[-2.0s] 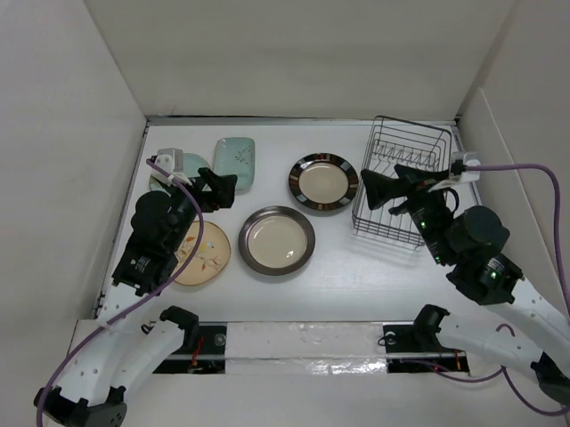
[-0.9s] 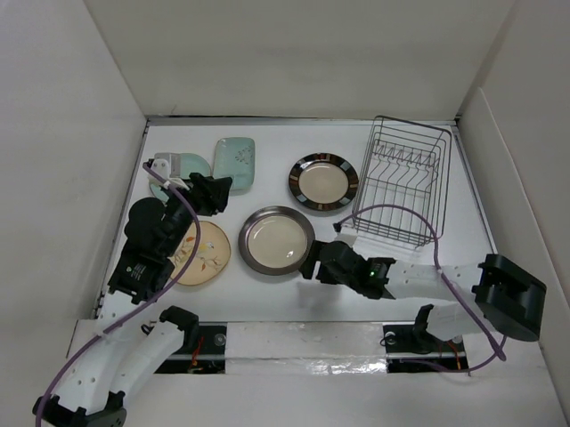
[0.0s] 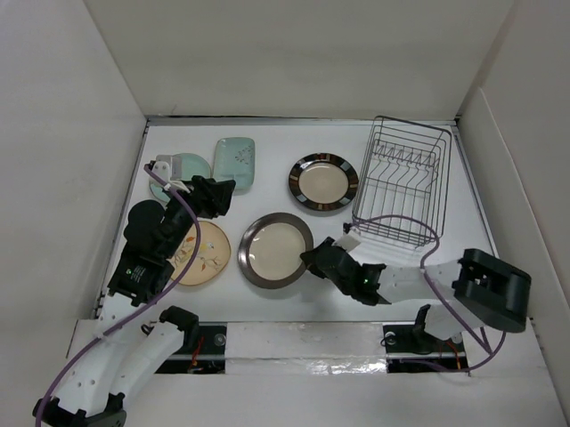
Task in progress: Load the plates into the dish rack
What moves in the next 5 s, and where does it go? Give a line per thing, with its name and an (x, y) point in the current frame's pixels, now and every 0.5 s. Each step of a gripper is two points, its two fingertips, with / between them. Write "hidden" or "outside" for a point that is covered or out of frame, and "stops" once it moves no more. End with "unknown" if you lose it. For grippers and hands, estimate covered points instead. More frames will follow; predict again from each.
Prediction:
grey-rimmed cream plate: (275, 250) (389, 127) (463, 132) (443, 148) (441, 148) (447, 143) (447, 145) (440, 152) (435, 156) stops
robot's left gripper: (216, 178)/(231, 179) (216, 177)/(231, 178) (226, 181)/(241, 183) (230, 182)/(245, 185) (231, 182)/(246, 185) (231, 182)/(246, 185) (231, 182)/(246, 185) (231, 182)/(247, 185) (229, 181)/(248, 184) (234, 182)/(234, 182) (217, 179)/(218, 179)
robot's right gripper: (304, 252)/(304, 252) (413, 144)/(414, 144) (488, 137)/(490, 138) (467, 146)/(468, 147) (460, 143)/(462, 143) (466, 135)/(468, 136) (469, 136)/(470, 136) (455, 147)/(456, 147) (434, 153)/(459, 162) (400, 110)/(400, 110) (256, 158)/(261, 158)

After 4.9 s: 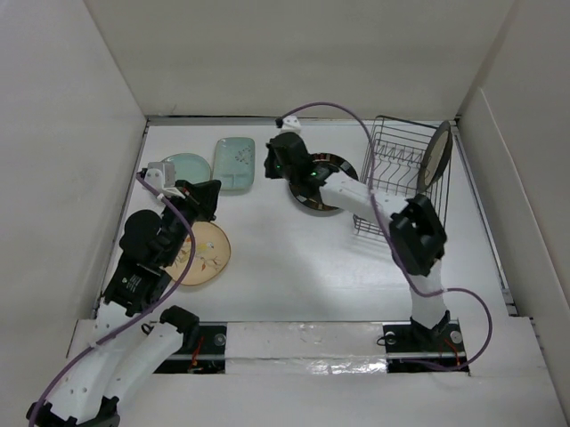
rectangular mint green plate: (234, 164) (234, 164) (234, 164) (243, 164) (349, 96) (418, 116) (426, 136) (425, 149) (420, 158) (419, 159) hidden
robot's left gripper: (219, 179)/(219, 179) (214, 179)/(220, 179) (215, 179)/(220, 179) (214, 179)/(220, 179) (216, 180)/(224, 181) (220, 184)/(228, 185) (223, 191)/(233, 194) (223, 193)/(233, 197) (223, 193)/(233, 197) (224, 193)/(233, 197) (229, 192)/(239, 195)
robot's right gripper: (268, 160)/(269, 160) (246, 159)/(262, 162) (245, 171)/(251, 173) (262, 165)/(262, 165) (358, 96)/(358, 96) (441, 124)/(441, 124) (439, 134)/(439, 134) (437, 146)/(437, 146) (429, 155)/(429, 155) (429, 157)/(429, 157) (423, 166)/(432, 168)

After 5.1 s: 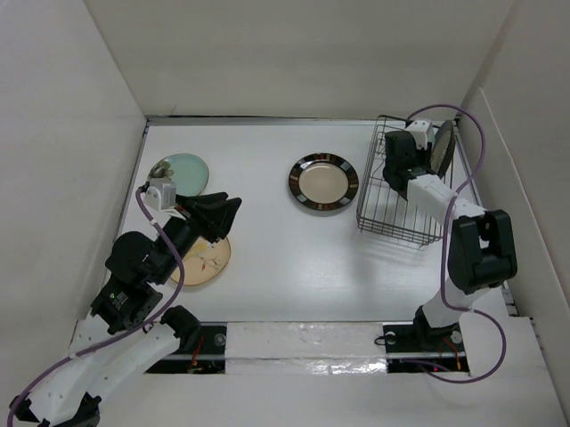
tan plate with bird pattern: (198, 253) (198, 253) (198, 253) (197, 253) (200, 250) (288, 170) (382, 129) (416, 128) (410, 135) (406, 148) (406, 153)
robot's left gripper: (230, 192)/(239, 195) (238, 191)/(242, 192) (231, 185)/(231, 185) (199, 179)/(208, 179) (203, 182)/(213, 182) (204, 182)/(214, 183) (209, 184)/(220, 185) (234, 187)/(244, 190) (240, 192)/(250, 195) (235, 190)/(246, 193) (234, 189)/(246, 191)
robot's right gripper: (424, 165)/(433, 166) (419, 147)/(438, 152) (324, 169)/(324, 169) (224, 235)/(240, 231) (218, 246)/(218, 246) (277, 200)/(278, 200) (446, 118)/(447, 118) (430, 123)/(431, 123) (426, 124)/(427, 124) (410, 139)/(412, 139) (403, 148)/(423, 151)

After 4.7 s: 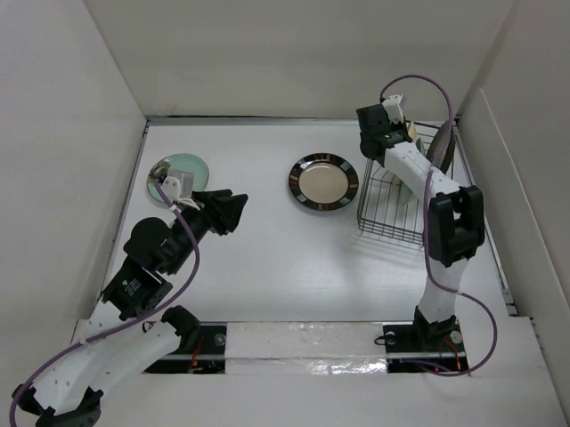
round mint green plate with flower: (178, 178) (178, 178) (178, 178) (178, 178) (178, 178) (178, 178) (178, 178) (181, 174) (207, 170) (236, 168) (244, 174)
robot's left gripper: (234, 189)/(245, 192) (231, 188)/(243, 190) (226, 184)/(227, 184) (222, 184)/(225, 184) (195, 162)/(199, 160) (151, 195)/(160, 176) (161, 207)/(167, 191) (166, 192)/(166, 192) (176, 175)/(176, 175) (209, 179)/(209, 178) (216, 192)/(220, 186)
robot's right gripper: (412, 146)/(413, 146) (404, 136)/(429, 142) (274, 148)/(278, 148) (213, 176)/(229, 182) (211, 178)/(226, 184) (231, 159)/(246, 163) (236, 156)/(253, 153) (243, 163)/(260, 159) (250, 174)/(272, 173) (254, 172)/(272, 175) (260, 170)/(262, 171)

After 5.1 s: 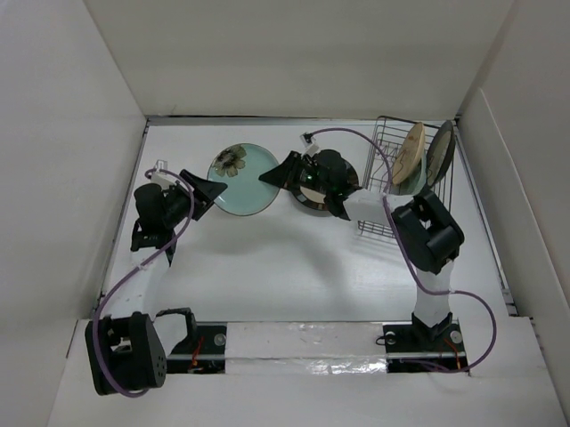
round mint green plate with flower: (244, 179) (351, 140) hidden hidden (397, 151) stops
cream plate with dark striped rim: (323, 181) (323, 181) (323, 181) (323, 181) (323, 181) (323, 181) (323, 181) (324, 181) (307, 186) (286, 187) (290, 193)
robot's left gripper: (214, 196)/(223, 185) (242, 188)/(249, 186) (276, 206)/(278, 207) (273, 205)/(278, 207) (266, 200)/(279, 204) (272, 197)/(287, 197) (281, 196)/(299, 192) (294, 189)/(300, 186) (281, 192)/(282, 192) (252, 175)/(252, 175) (255, 182)/(255, 182)
robot's right gripper: (262, 175)/(264, 175) (363, 126)/(368, 127) (410, 126)/(416, 126) (410, 135)/(415, 136) (404, 150)/(409, 151) (392, 131)/(422, 142) (373, 134)/(405, 143) (364, 147)/(395, 154) (364, 157)/(380, 160) (326, 167)/(351, 169) (315, 179)/(332, 175)

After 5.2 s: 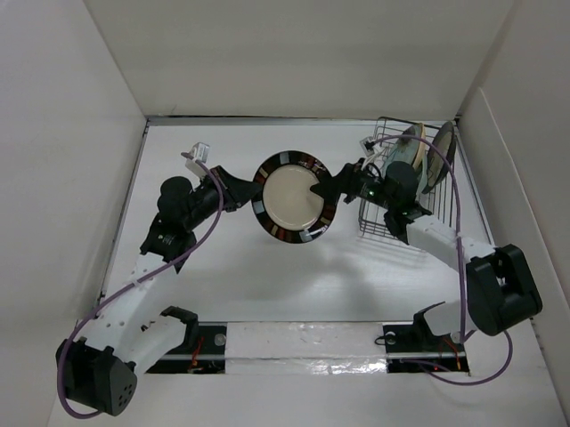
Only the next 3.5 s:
cream plate with dark striped rim: (294, 197) (293, 201) (348, 129) (392, 135) (396, 141) (391, 152) stops
robot's left gripper: (259, 184)/(259, 183) (249, 172)/(262, 171) (218, 165)/(247, 168) (228, 185)/(256, 190) (227, 186)/(257, 191) (225, 186)/(256, 190) (222, 186)/(253, 189) (215, 179)/(247, 181)
robot's right gripper: (311, 187)/(323, 181) (313, 190)/(313, 189) (368, 130)/(371, 130) (414, 125)/(418, 126) (416, 130)/(420, 130) (400, 144)/(404, 144) (394, 129)/(425, 139) (386, 129)/(422, 138)

